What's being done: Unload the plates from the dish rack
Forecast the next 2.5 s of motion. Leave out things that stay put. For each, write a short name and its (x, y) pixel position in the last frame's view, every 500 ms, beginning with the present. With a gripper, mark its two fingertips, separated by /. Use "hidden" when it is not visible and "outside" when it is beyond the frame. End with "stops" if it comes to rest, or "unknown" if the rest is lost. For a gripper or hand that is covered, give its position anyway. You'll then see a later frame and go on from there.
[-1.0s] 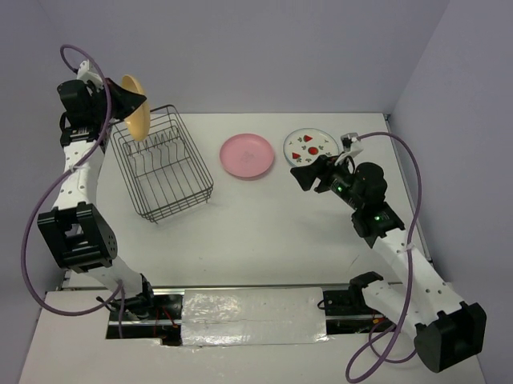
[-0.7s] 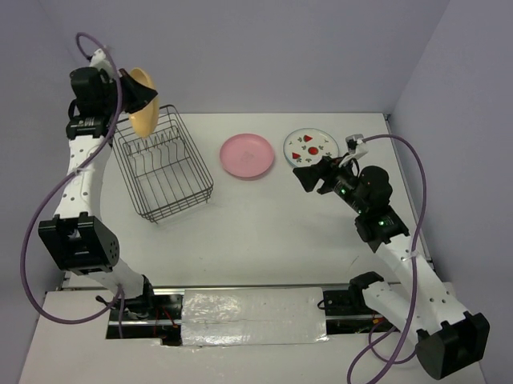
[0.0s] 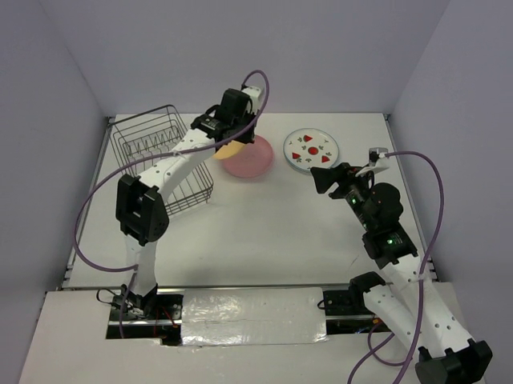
yellow plate: (226, 135) (238, 146) (242, 151) (246, 153) stops
robot's left gripper: (252, 135)/(252, 135) (262, 152)/(262, 152) (264, 155)/(264, 155) (262, 153)/(269, 157) (255, 154)/(269, 161) (228, 147)/(255, 155)

